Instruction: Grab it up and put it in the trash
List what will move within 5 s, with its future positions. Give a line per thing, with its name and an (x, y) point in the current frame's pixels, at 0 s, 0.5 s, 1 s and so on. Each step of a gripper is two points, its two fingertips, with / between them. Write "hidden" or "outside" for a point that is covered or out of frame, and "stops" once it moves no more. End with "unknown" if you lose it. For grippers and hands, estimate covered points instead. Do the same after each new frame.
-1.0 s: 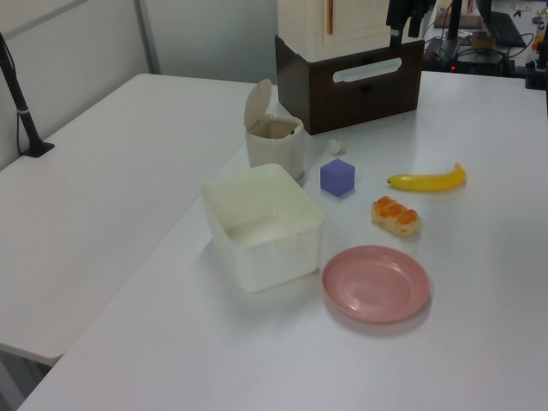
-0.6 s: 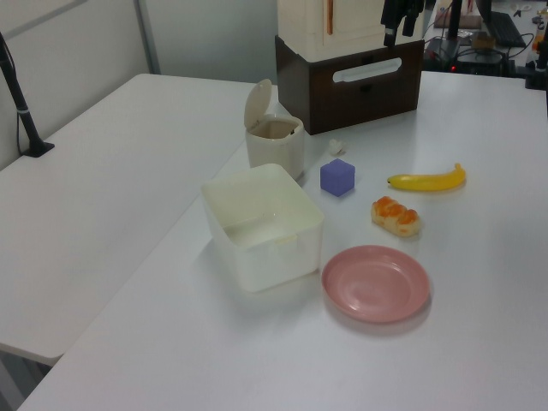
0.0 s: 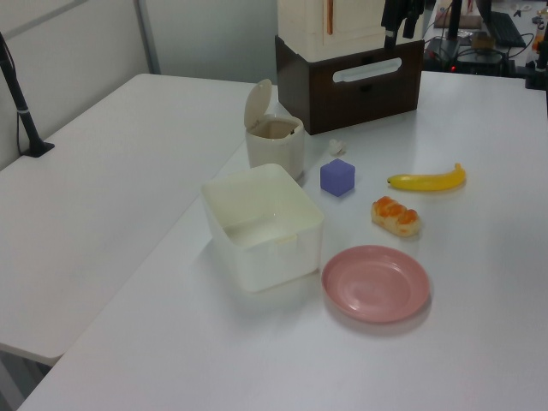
gripper: (407, 38)/(389, 48) (404, 42)/(386, 52) (404, 42)/(386, 53) (404, 45)/(387, 58) (386, 56)/(365, 71) (368, 84)/(346, 104) (361, 108)/(340, 128) (350, 118)/(327, 138) (345, 128)/(323, 149) (344, 135)/(329, 150) (340, 137)/(335, 143)

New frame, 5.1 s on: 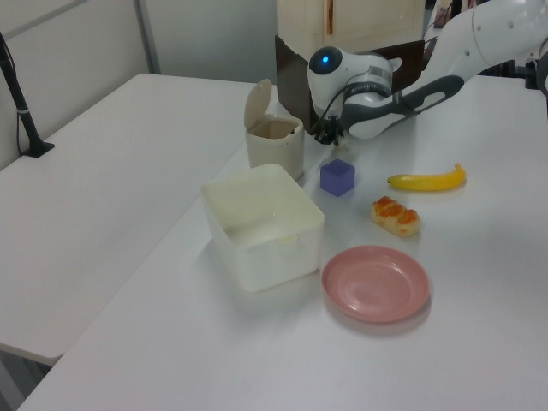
white crumpled paper ball: (341, 142) (349, 106) (347, 85) (299, 90) (291, 107) hidden hidden hidden hidden hidden hidden
gripper: (340, 136)/(335, 141) (363, 95)/(361, 100) (344, 74)/(339, 77) (302, 85)/(295, 85) (293, 104)/(285, 104) (301, 104)/(274, 104) (346, 100)/(324, 120) (392, 47)/(375, 65) (415, 24)/(400, 34) (409, 41)/(393, 51) (411, 39)/(396, 49)

